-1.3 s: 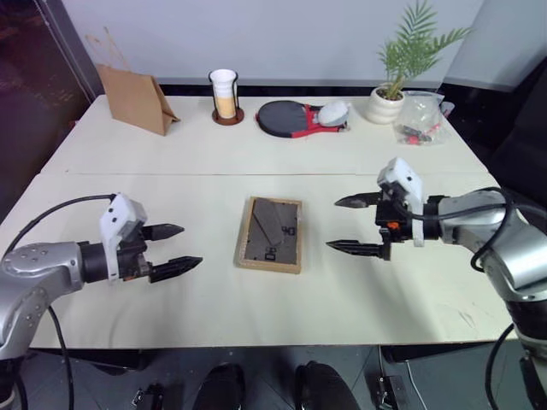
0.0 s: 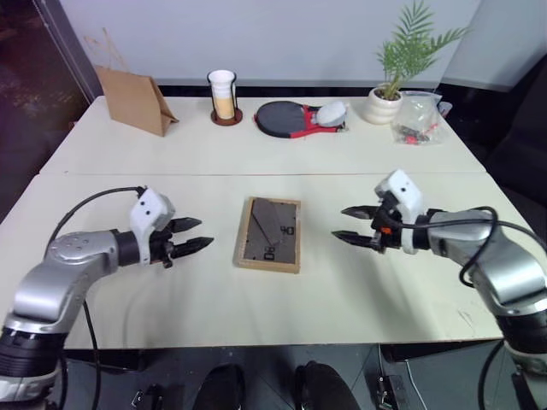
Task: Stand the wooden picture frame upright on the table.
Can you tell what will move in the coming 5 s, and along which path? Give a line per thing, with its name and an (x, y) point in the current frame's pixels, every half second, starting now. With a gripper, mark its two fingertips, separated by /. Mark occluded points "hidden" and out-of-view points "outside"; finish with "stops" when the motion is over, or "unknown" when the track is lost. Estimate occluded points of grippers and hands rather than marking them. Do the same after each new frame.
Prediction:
wooden picture frame: (270, 235) (266, 239) (261, 245) (257, 248) (254, 247) (249, 246) (247, 233) (248, 223) (251, 231) (250, 231) (252, 224)
left gripper: (202, 222)/(214, 239) (216, 237)/(221, 243) (223, 252)/(225, 256) (220, 263)/(223, 266) (232, 260)/(237, 258) (241, 260)/(247, 255) (243, 252)/(247, 247) (243, 245)/(248, 240) (246, 254)/(251, 249) (244, 254)/(250, 249) (248, 247)/(253, 243)
right gripper: (340, 211)/(332, 232) (319, 227)/(316, 234) (301, 238)/(299, 242) (293, 249)/(292, 251) (287, 255)/(286, 257) (280, 260)/(279, 263) (297, 229)/(296, 231) (297, 190)/(292, 202) (256, 183)/(242, 214) (245, 192)/(231, 227) (259, 180)/(244, 219)

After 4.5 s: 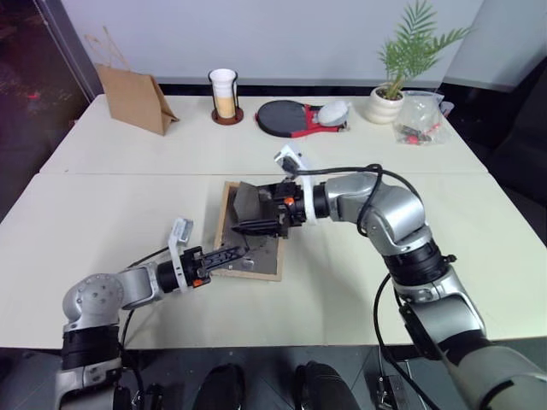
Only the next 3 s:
wooden picture frame: (250, 231) (252, 224) (256, 216) (260, 209) (262, 205) (254, 214) (265, 195)
left gripper: (244, 254)/(250, 249) (248, 247)/(253, 243) (252, 240)/(257, 235) (255, 233)/(260, 228) (254, 231)/(259, 224) (225, 244)/(232, 233) (186, 212)/(205, 222)
right gripper: (245, 192)/(231, 227) (259, 180)/(244, 219) (262, 175)/(251, 204) (264, 169)/(258, 189) (266, 168)/(265, 180) (267, 185)/(269, 191) (277, 210)/(276, 218)

